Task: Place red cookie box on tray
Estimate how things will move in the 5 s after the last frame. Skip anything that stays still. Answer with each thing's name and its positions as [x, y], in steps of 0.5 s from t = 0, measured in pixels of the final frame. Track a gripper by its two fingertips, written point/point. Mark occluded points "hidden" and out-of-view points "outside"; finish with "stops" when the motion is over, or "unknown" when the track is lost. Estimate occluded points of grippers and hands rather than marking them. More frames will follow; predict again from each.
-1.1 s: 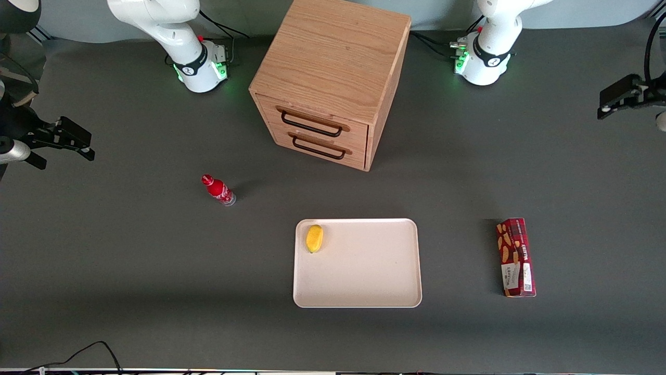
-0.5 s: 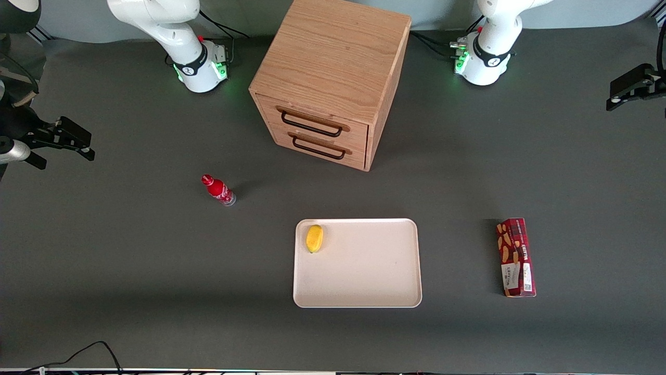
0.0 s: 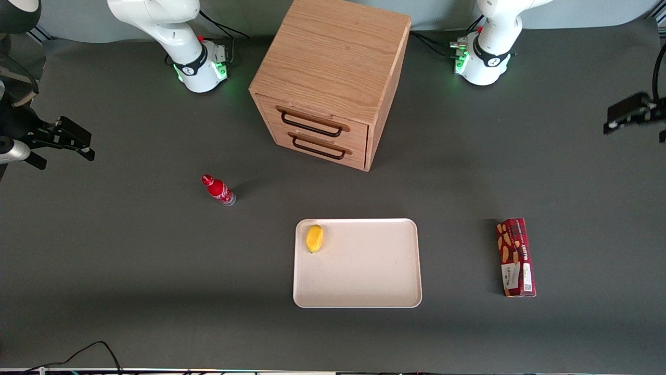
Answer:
red cookie box: [516, 257] [516, 257] [516, 257] [518, 258] [521, 259] [512, 248] [470, 219] [442, 227] [417, 246] [398, 261] [398, 261]
gripper: [604, 133]/[656, 141] [568, 233]/[608, 241] [518, 270]/[552, 277] [510, 267]/[538, 272] [520, 269]/[525, 270] [538, 259]/[543, 259] [482, 225]/[488, 224] [411, 248]/[416, 248] [398, 265]/[402, 265] [394, 271]/[403, 270] [409, 272]/[442, 268]

